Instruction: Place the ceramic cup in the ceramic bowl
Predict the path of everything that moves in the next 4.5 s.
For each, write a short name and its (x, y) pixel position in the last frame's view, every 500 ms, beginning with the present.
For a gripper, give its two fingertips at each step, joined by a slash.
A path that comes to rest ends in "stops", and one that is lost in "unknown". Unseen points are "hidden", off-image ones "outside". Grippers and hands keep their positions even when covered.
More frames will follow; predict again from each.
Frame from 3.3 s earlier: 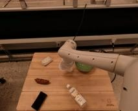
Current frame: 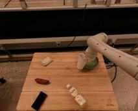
white ceramic cup: (82, 62) (83, 61) (84, 59) (86, 55) (90, 52) (92, 53) (92, 54) (92, 56) (93, 57) (94, 57)
robot's right gripper: (88, 62)/(87, 61) (89, 61)/(88, 61) (89, 60)/(89, 59) (91, 55)/(90, 54) (95, 53)/(94, 52) (96, 54)/(95, 54) (98, 58)/(94, 54) (100, 61)/(92, 52) (100, 62)/(91, 52) (101, 60)/(92, 50)

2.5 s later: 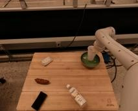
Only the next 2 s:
white ceramic cup: (92, 53) (92, 54) (92, 56) (93, 57) (94, 57)
robot's right gripper: (96, 54)/(95, 54) (98, 58)/(94, 54) (100, 61)/(92, 52) (100, 62)/(91, 52) (101, 60)/(92, 50)

